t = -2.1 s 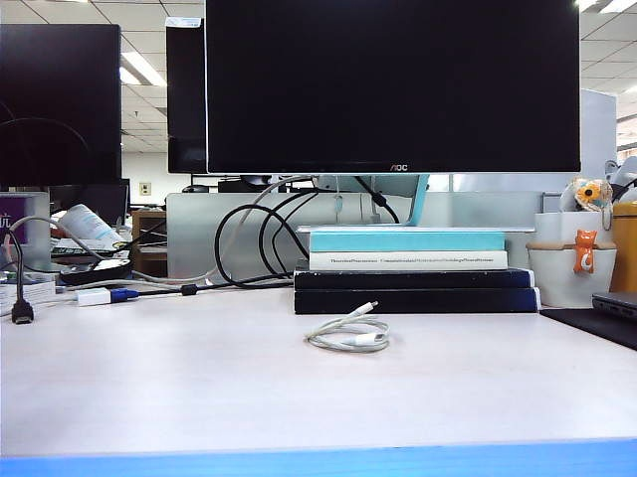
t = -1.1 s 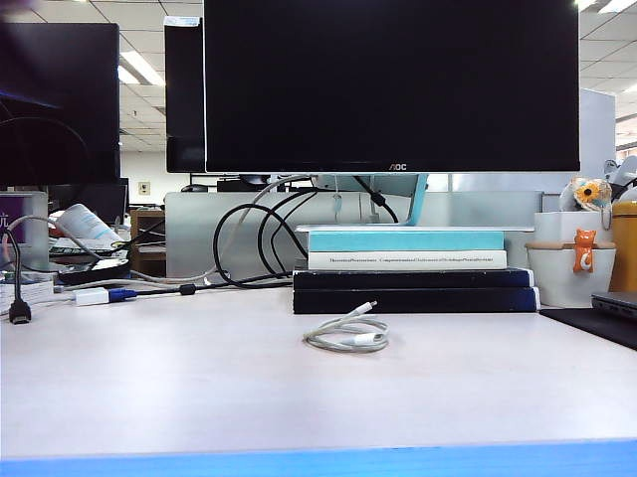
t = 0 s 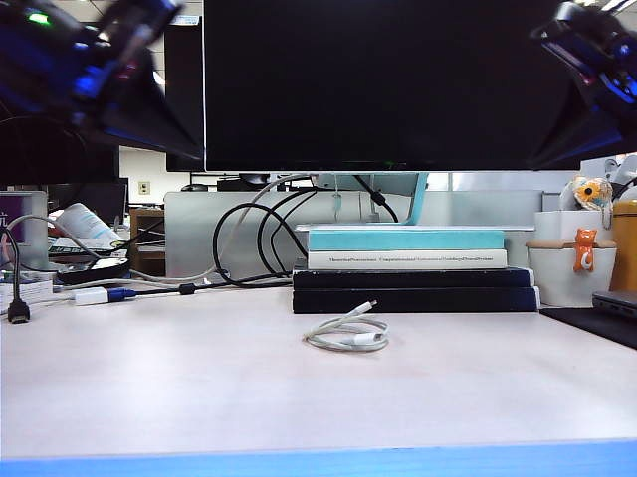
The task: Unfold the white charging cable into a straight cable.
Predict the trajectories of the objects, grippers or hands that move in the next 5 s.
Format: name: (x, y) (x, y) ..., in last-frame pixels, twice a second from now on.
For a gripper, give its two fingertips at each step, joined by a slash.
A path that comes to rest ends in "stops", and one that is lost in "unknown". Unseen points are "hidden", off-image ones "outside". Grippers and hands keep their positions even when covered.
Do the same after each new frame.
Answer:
white charging cable: (345, 332) (345, 332) (345, 332) (345, 332) (345, 332) (345, 332) (345, 332) (349, 327) (338, 199) (273, 73) (302, 5)
robot's left gripper: (200, 156)/(202, 154) (239, 237)/(275, 199) (266, 314)/(310, 300) (297, 316)/(345, 296) (329, 284)/(377, 271) (343, 281)/(395, 292) (356, 333)/(415, 345) (390, 348)/(403, 350) (375, 219)/(379, 219) (297, 55)/(297, 49) outside
robot's right gripper: (530, 165)/(531, 165) (522, 177)/(522, 177) (515, 175)/(516, 175) (518, 187)/(518, 187) (457, 252)/(477, 264) (479, 249)/(500, 259) (485, 230)/(506, 241) (479, 228)/(500, 240) (492, 228)/(513, 240) (464, 106)/(477, 127) (446, 4)/(448, 40)

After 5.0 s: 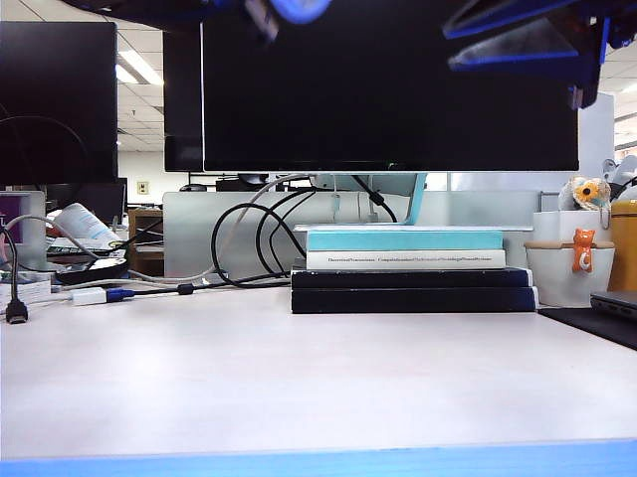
white charging cable: (300, 4) (325, 11) (349, 14) (354, 13) (346, 20) (343, 20) (343, 21) (350, 19) (328, 32) (302, 31) (323, 24)
robot's right gripper: (446, 12)/(449, 47) outside outside/(423, 12) outside/(372, 12) (372, 13)/(375, 29) (384, 17)/(389, 31) outside/(384, 17) (381, 1)/(382, 3) (385, 18)/(385, 21) (320, 41)/(321, 44) (307, 52)/(307, 53)

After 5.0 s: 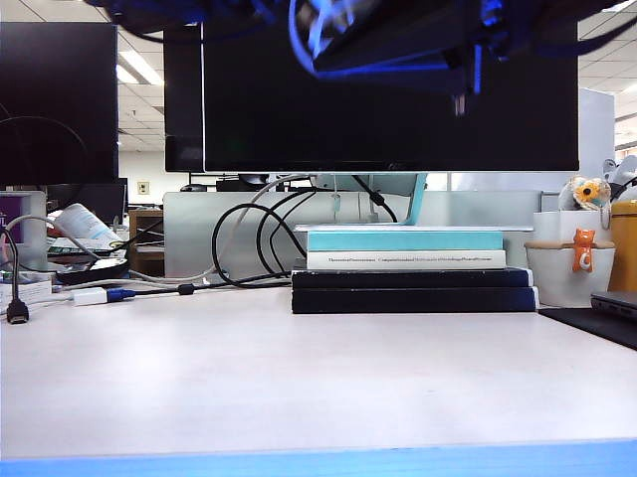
white charging cable: (323, 24) (314, 85) (312, 100) (338, 108) (346, 110) (345, 112) (355, 203) (344, 254) (392, 294) (403, 318) (405, 331)
robot's left gripper: outside (351, 12)/(349, 6) (360, 42)/(361, 35) (380, 73)/(381, 66) (395, 44)/(396, 36) (396, 32)/(396, 24) (318, 182)/(358, 114) (266, 92)/(303, 37) outside (108, 65)/(167, 47) (111, 81)/(163, 44)
robot's right gripper: (307, 52)/(307, 53) (308, 18)/(314, 39) (313, 40)/(328, 62) (310, 37)/(326, 52) (321, 62)/(330, 71) (334, 85)/(336, 86) (372, 57)/(374, 58) outside (563, 21)/(566, 21) outside (633, 131)/outside

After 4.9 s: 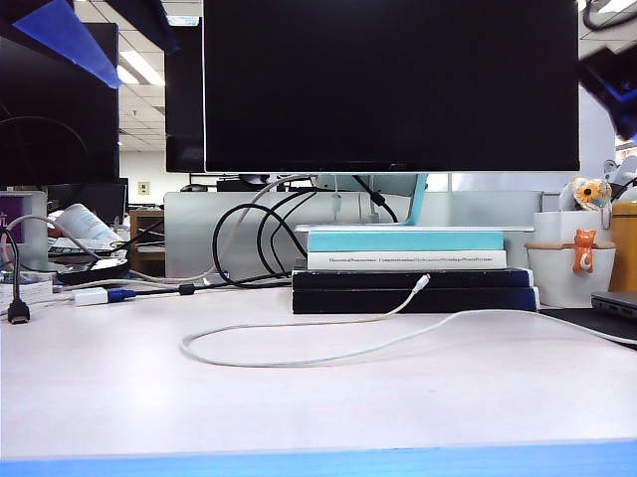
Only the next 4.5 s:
white charging cable: (403, 329) (422, 348) stops
robot's left gripper: (112, 80)/(164, 44) (44, 91)/(100, 51) outside/(48, 78) outside/(22, 68) outside outside outside outside outside outside
robot's right gripper: (629, 136)/outside outside outside outside outside outside outside outside outside outside

